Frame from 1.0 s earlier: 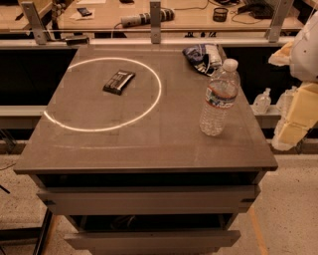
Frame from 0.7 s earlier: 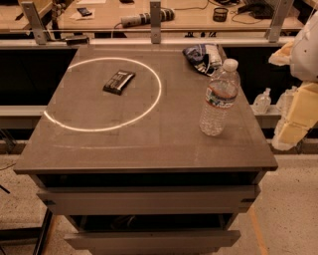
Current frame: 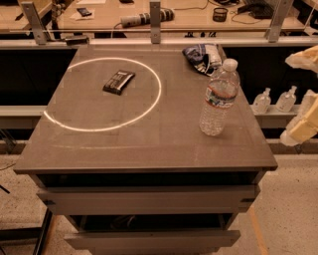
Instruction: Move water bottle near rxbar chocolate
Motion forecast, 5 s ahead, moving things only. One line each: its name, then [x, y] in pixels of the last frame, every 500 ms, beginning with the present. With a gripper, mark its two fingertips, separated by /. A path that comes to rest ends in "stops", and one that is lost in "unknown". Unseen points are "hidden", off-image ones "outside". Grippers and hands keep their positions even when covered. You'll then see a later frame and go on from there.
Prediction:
clear plastic water bottle: [220, 99] [220, 99] [220, 99] [220, 99] [220, 99] [220, 99] [220, 99] [220, 99] [220, 99] [219, 96] [216, 88]
robot gripper: [284, 141]/[287, 61] [273, 144]/[288, 72] [263, 149]/[281, 86] [251, 149]/[269, 89] [251, 149]/[269, 90] [239, 148]/[261, 91] [228, 143]/[251, 88] [219, 138]/[241, 85] [207, 129]/[229, 85] [204, 113]/[218, 92] [201, 101]/[215, 84]

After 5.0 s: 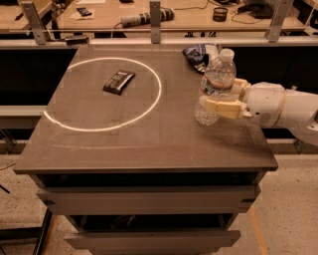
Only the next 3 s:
clear plastic water bottle: [216, 88] [199, 78] [183, 68] [173, 57] [162, 50] [152, 53] [144, 59]
robot gripper: [201, 101]/[215, 84] [186, 92]/[198, 74] [172, 81]/[182, 64] [162, 69]/[172, 53] [152, 61]/[161, 47] [141, 63]/[151, 49] [134, 70]/[144, 55]

